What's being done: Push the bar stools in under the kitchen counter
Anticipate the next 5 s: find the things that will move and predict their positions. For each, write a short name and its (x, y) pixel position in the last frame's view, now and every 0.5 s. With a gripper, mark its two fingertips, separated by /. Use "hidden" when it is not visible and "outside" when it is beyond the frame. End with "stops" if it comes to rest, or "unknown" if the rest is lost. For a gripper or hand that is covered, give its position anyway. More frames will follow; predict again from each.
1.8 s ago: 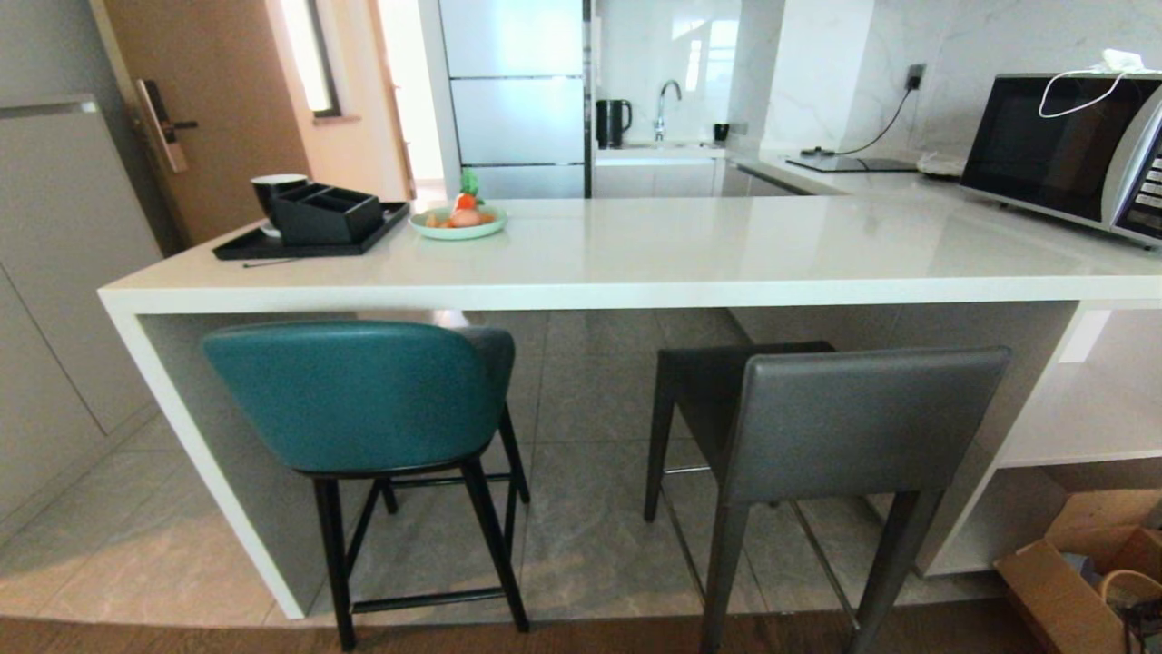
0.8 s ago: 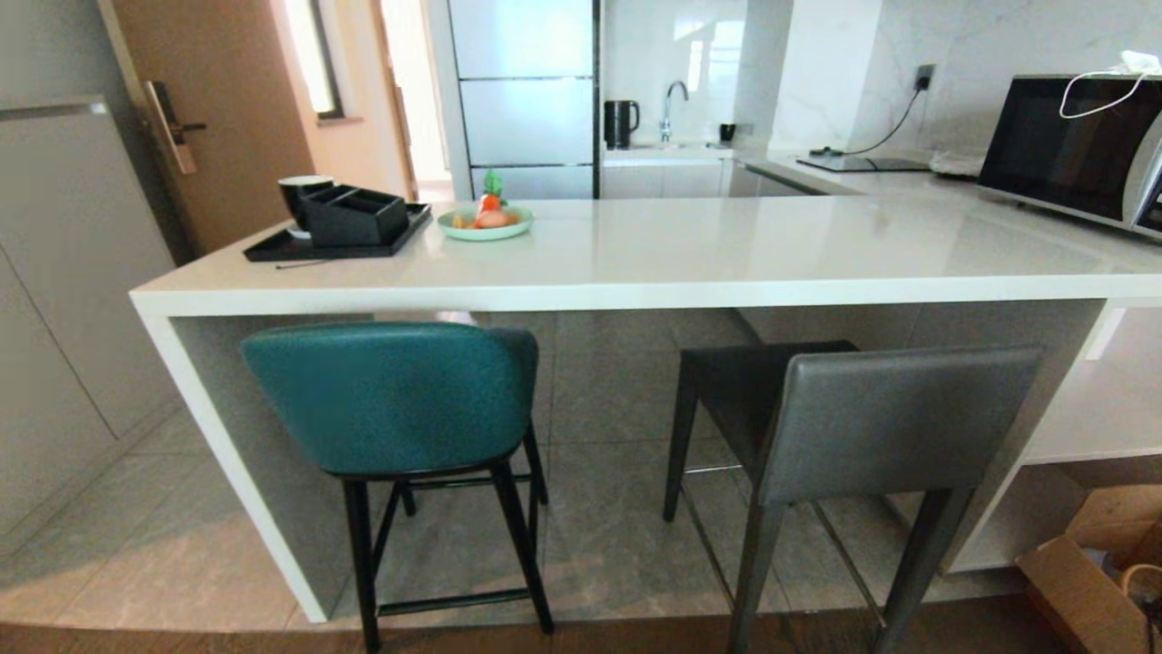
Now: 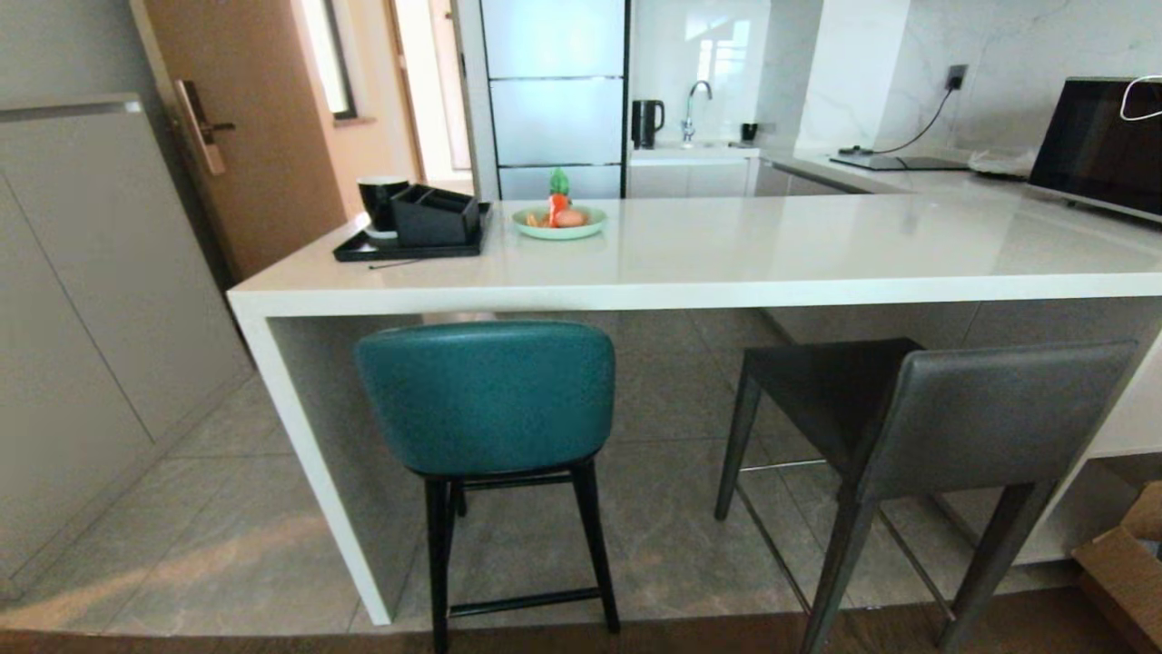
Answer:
teal bar stool: (492, 451) (535, 450) (577, 449) (577, 449) (577, 460) (579, 488) (579, 493) (579, 486) (579, 479) (578, 451) (577, 429)

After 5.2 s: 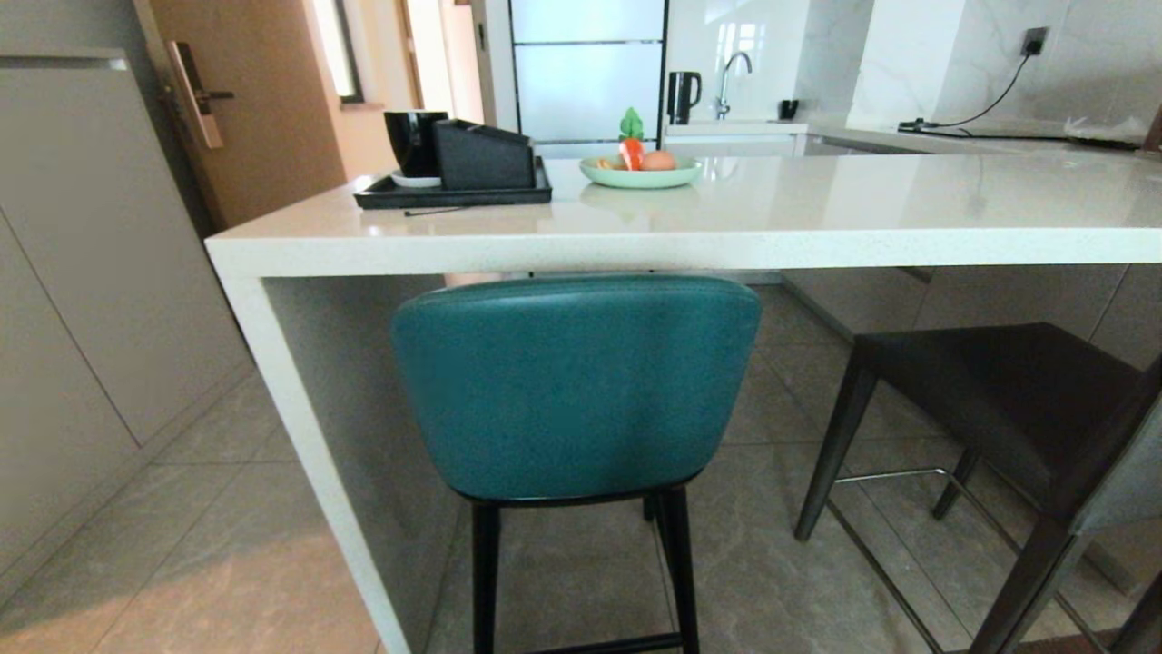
robot's left gripper: outside outside outside outside outside (16, 585)/(20, 586) (181, 447)/(185, 448) (297, 392)/(300, 392) (352, 383)/(355, 383) (381, 350)/(383, 350) (377, 353)/(379, 353)
robot's right gripper: outside outside outside outside outside outside outside (1017, 399)/(1020, 399) (934, 387)/(936, 387) (871, 373)/(873, 372) (832, 348)/(835, 347)

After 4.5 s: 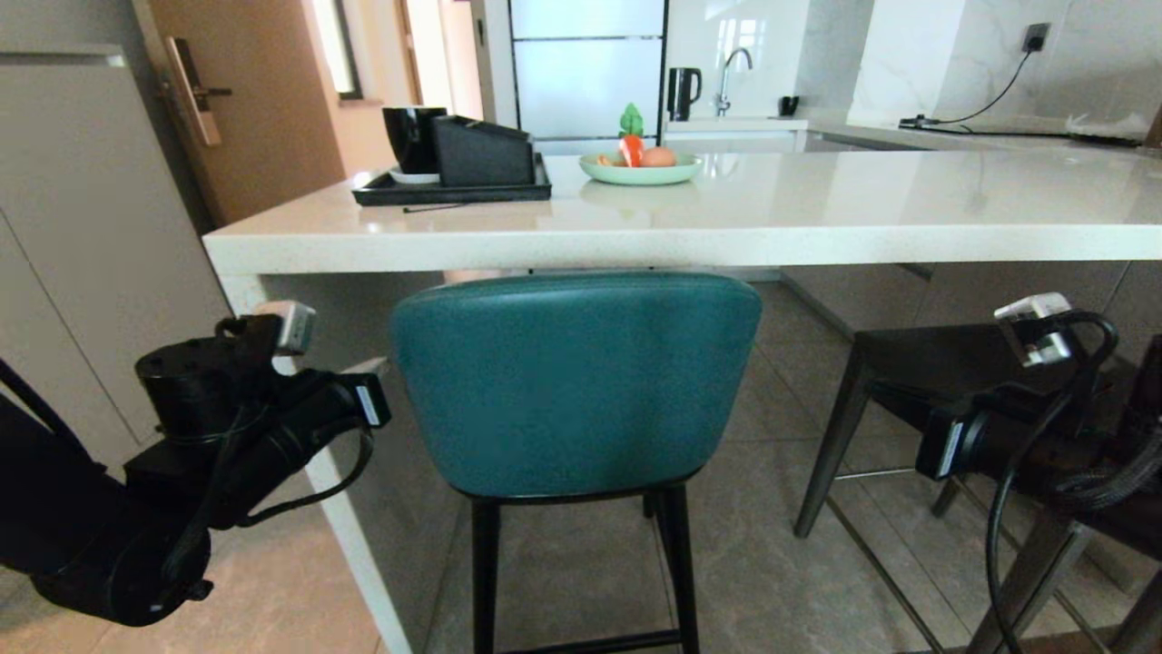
robot's left gripper: (382, 351)/(385, 351) (376, 353)/(378, 353) (385, 352)/(387, 352) (392, 345)/(395, 345) (404, 348)/(406, 347) (428, 339)/(430, 339) (415, 351)/(418, 351) (397, 373)/(400, 373) (412, 368)/(414, 368) (413, 359)/(416, 360) (424, 368)/(426, 368)
robot's right gripper: (869, 374)/(871, 373) (829, 348)/(831, 347) (796, 332)/(798, 332) (770, 323)/(772, 322) (762, 322)/(764, 321) (754, 323)/(756, 323) (747, 323)/(749, 322) (741, 322)/(743, 321) (741, 320)/(743, 320) (750, 325)/(752, 324) (720, 332)/(723, 332)

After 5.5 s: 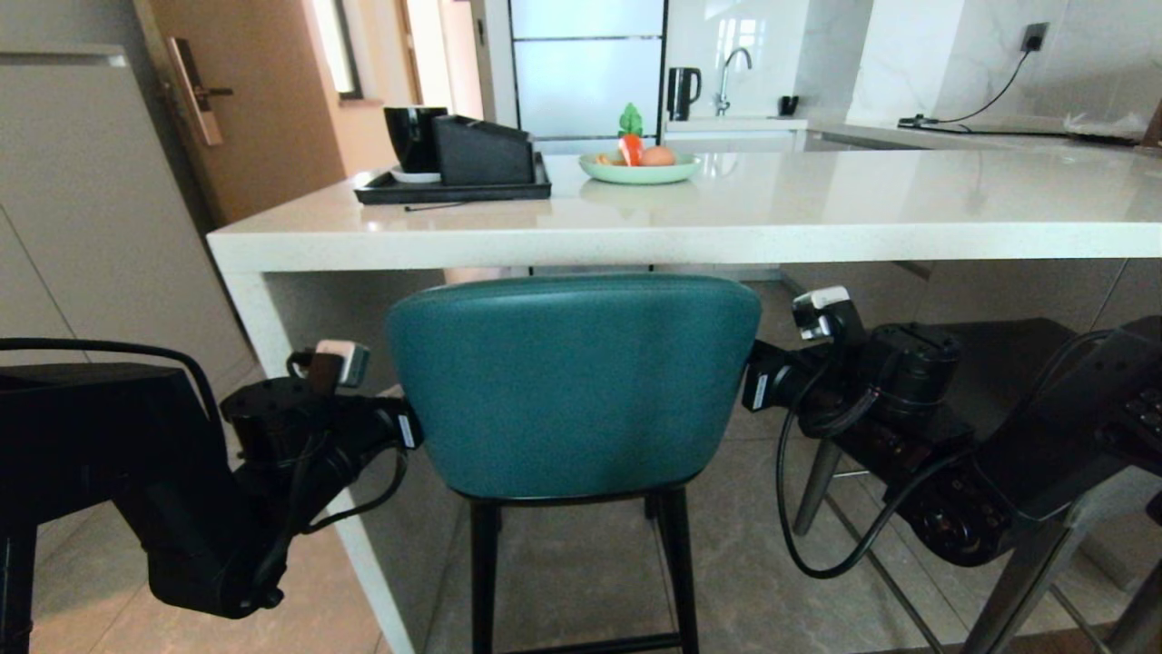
teal bar stool: (576, 429) (575, 428) (573, 427) (572, 424) (566, 421) (560, 426) (560, 439) (562, 448) (557, 452) (558, 459) (570, 464)
robot's left gripper: (431, 378)/(433, 378) (430, 377)/(432, 377) (429, 378)/(431, 378) (430, 373)/(433, 373) (431, 355)/(433, 356) (430, 350)/(432, 351) (423, 400)/(426, 401) (412, 407)/(415, 408) (412, 398)/(415, 399) (406, 401)/(409, 402) (408, 436)/(410, 436)
robot's right gripper: (719, 336)/(721, 335) (719, 339)/(722, 338) (718, 340)/(720, 339) (720, 335)/(722, 334) (705, 328)/(707, 328) (700, 314)/(702, 313) (715, 318)/(717, 317) (716, 332)/(718, 331) (702, 348)/(704, 348) (739, 355)/(742, 354) (746, 354)/(749, 353)

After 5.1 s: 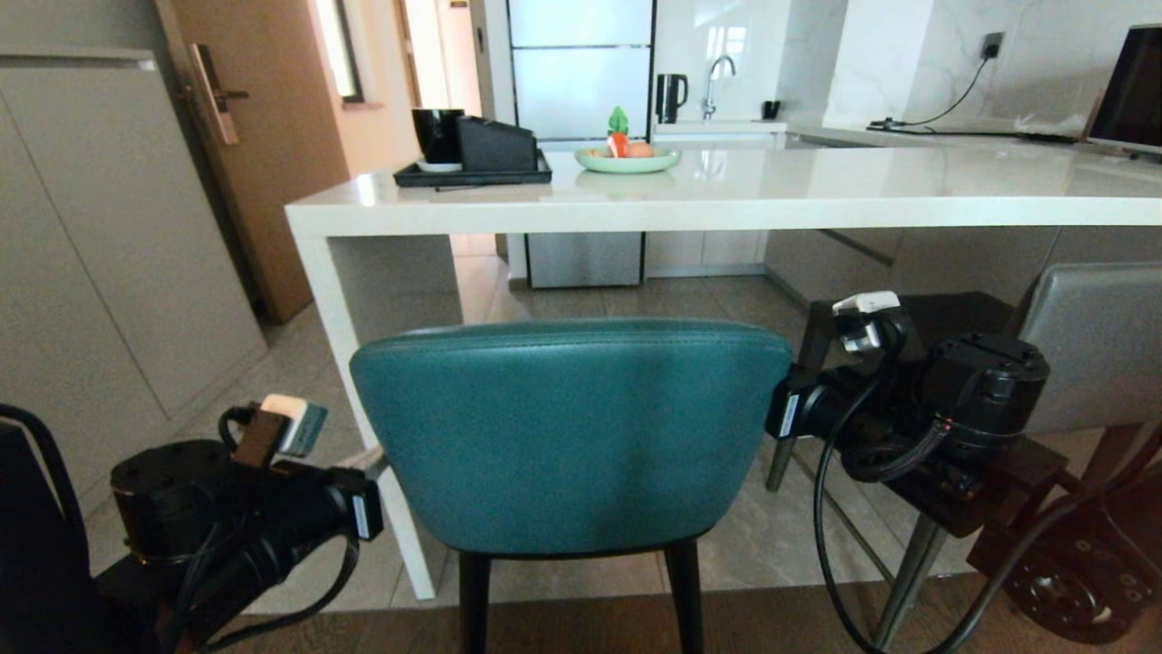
robot's left gripper: (407, 446)/(409, 447) (405, 445)/(407, 446) (369, 420)/(371, 420) (357, 404)/(359, 404) (373, 353)/(375, 353) (400, 354)/(402, 354) (409, 366)/(411, 367) (411, 375)/(413, 375) (412, 381)/(414, 382) (417, 395)/(420, 395) (417, 394)/(419, 395)
robot's right gripper: (747, 355)/(749, 354) (753, 369)/(756, 368) (792, 357)/(795, 356) (824, 358)/(826, 358) (808, 337)/(810, 337) (768, 338)/(770, 338) (735, 346)/(737, 345) (733, 363)/(735, 363) stops

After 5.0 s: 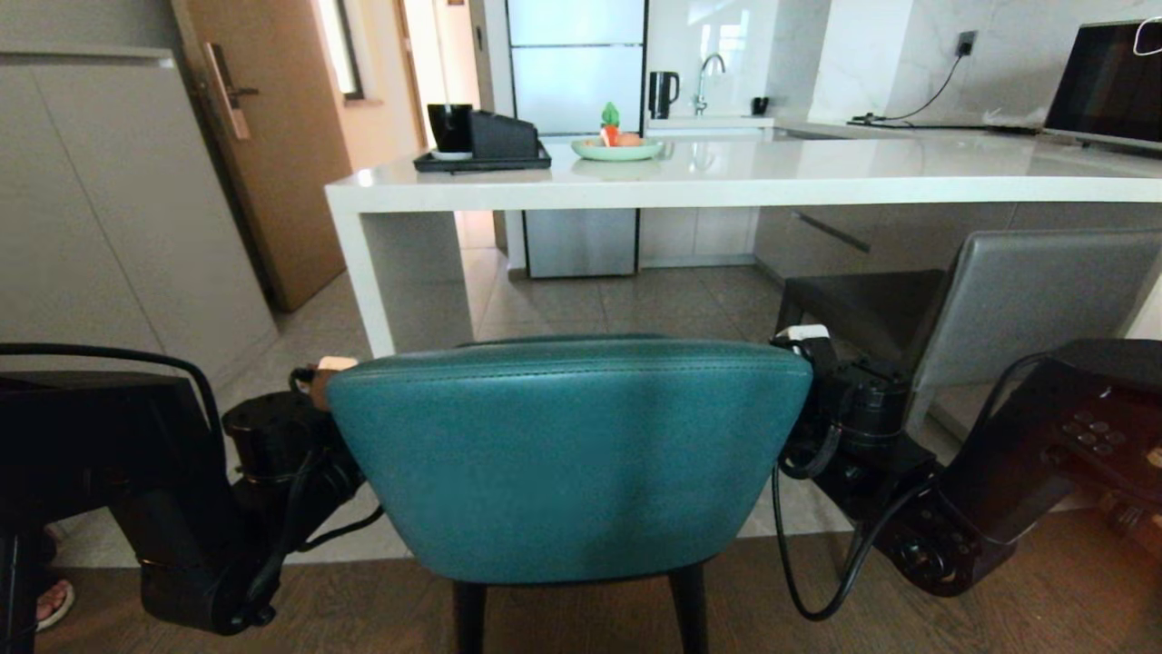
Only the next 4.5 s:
robot's left gripper: (417, 394)/(419, 395) (414, 383)/(416, 383) (412, 381)/(414, 381) (351, 385)/(353, 385) (255, 437)/(258, 437) (133, 392)/(135, 392) outside outside outside outside
robot's right gripper: (738, 368)/(740, 367) (738, 372)/(740, 372) (744, 379)/(746, 378) (803, 359)/(805, 359) (907, 371)/(910, 371) (1065, 364)/(1069, 364) outside outside outside outside

